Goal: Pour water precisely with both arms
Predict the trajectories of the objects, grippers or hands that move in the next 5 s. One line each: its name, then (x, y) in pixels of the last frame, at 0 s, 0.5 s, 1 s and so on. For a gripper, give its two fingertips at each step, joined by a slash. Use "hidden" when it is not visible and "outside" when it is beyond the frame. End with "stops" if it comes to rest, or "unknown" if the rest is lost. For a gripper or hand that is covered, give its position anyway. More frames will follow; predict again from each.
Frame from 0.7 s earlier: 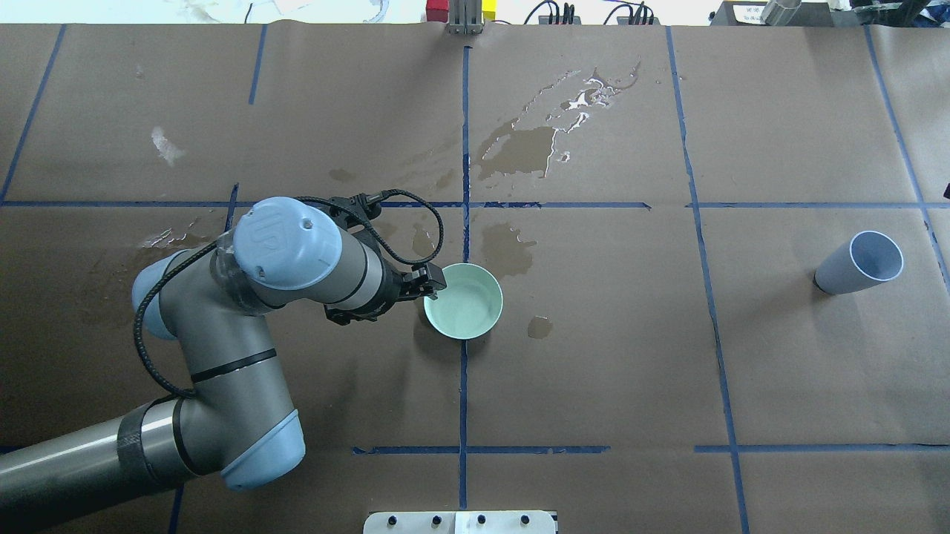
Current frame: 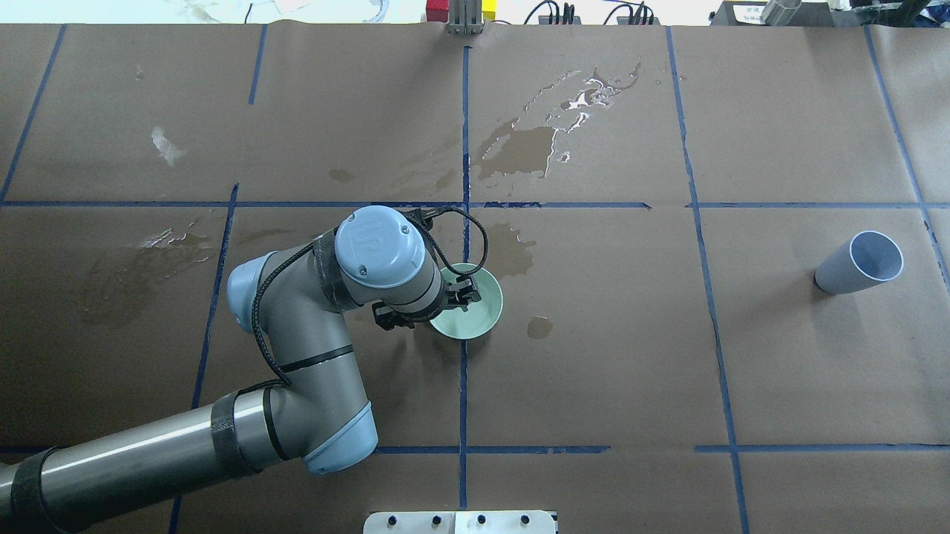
light green bowl: (463, 301) (462, 301) (462, 301) (449, 290) (395, 276) (287, 271) (165, 270) (81, 275) (62, 287) (65, 297) (67, 298)
robot's left gripper: (411, 321)/(461, 305) (418, 320)/(449, 311) (425, 316)/(431, 315) (421, 301)/(423, 300) (366, 287)/(368, 286) (261, 275)/(262, 275) (141, 270)/(143, 271) (59, 274)/(60, 274) (42, 286)/(43, 286) (41, 289)/(45, 290) (36, 284)/(55, 289)

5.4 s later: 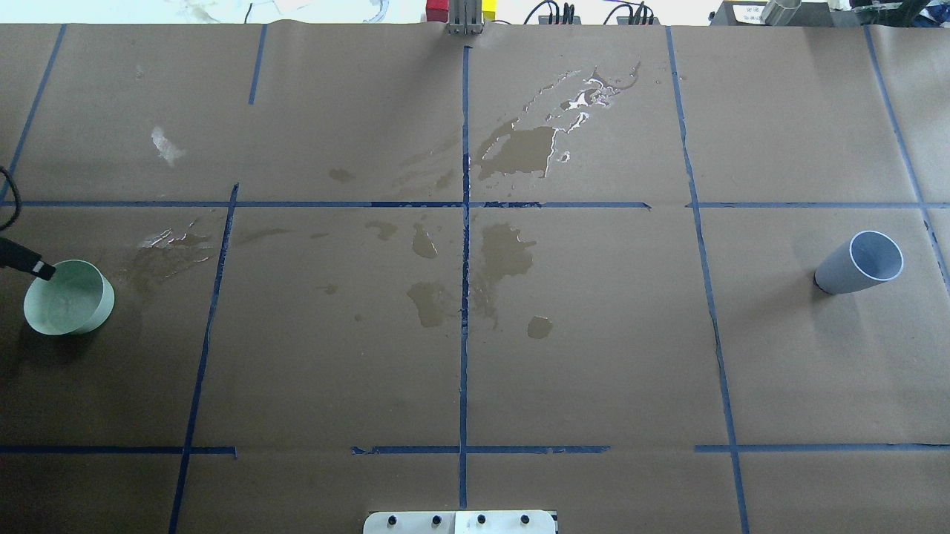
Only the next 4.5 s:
robot's left gripper: (10, 263)/(47, 274) outside outside outside outside outside outside outside stops

